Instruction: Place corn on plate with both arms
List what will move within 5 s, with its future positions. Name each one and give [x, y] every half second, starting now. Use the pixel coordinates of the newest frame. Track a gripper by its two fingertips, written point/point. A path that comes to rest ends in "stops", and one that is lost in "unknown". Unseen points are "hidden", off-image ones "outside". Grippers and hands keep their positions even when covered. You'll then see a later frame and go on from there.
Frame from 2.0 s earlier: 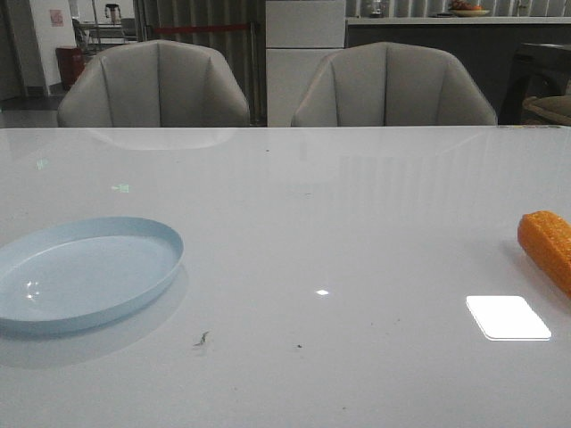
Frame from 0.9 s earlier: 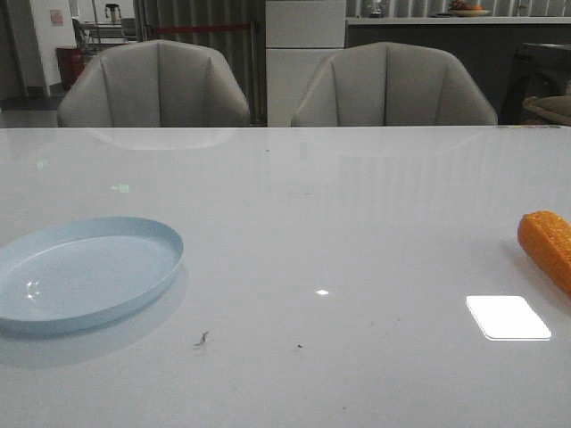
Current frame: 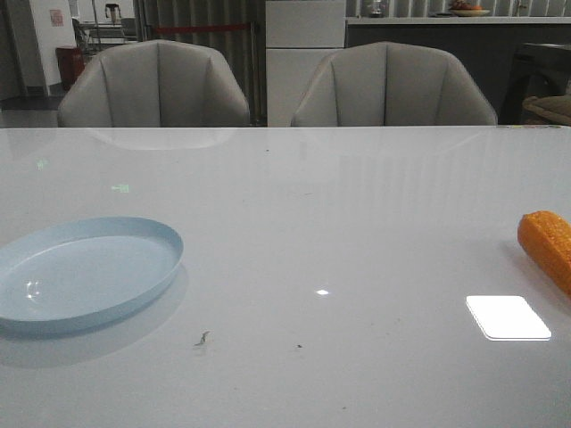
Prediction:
light blue plate: [81, 274] [81, 274] [81, 274] [81, 274] [81, 274] [81, 274] [73, 272] [86, 249] [158, 152] [272, 198] [296, 226]
robot's left gripper: outside outside outside outside outside outside outside outside [76, 135]/[86, 131] [202, 161]/[212, 158] [211, 229]/[220, 230]

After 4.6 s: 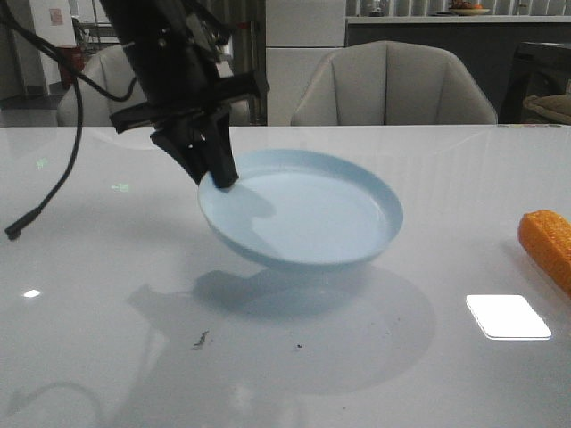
light blue plate: [301, 210] [295, 231] [289, 253] [283, 274] stops
orange corn cob: [560, 254] [560, 254] [560, 254] [560, 254] [560, 254] [560, 254] [560, 254] [560, 254] [560, 254] [558, 253] [550, 248]
robot's left gripper: [214, 192]/[224, 190] [204, 228]/[217, 230] [198, 211]/[222, 216] [204, 22]/[215, 24] outside outside outside outside outside outside outside
robot's right gripper: outside outside outside outside outside outside outside outside [564, 208]/outside [557, 252]/outside [552, 268]/outside

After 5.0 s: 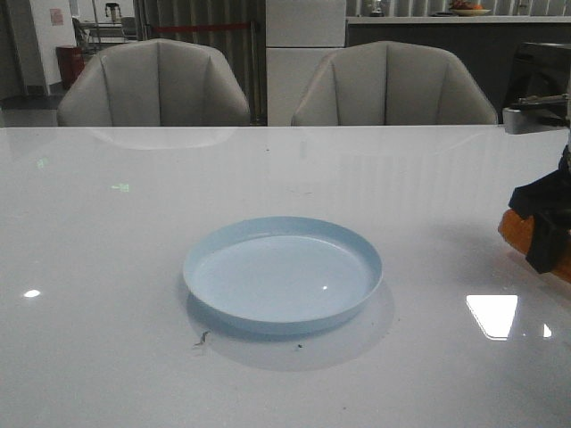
orange corn cob: [551, 248] [453, 223] [356, 198] [306, 232] [304, 253] stops
robot's right gripper: [552, 268]/outside [509, 210]/[545, 196] [347, 186]/[375, 166] [289, 263]/[316, 236] [266, 240]/[300, 212] [255, 120]/[292, 105] outside outside outside outside outside

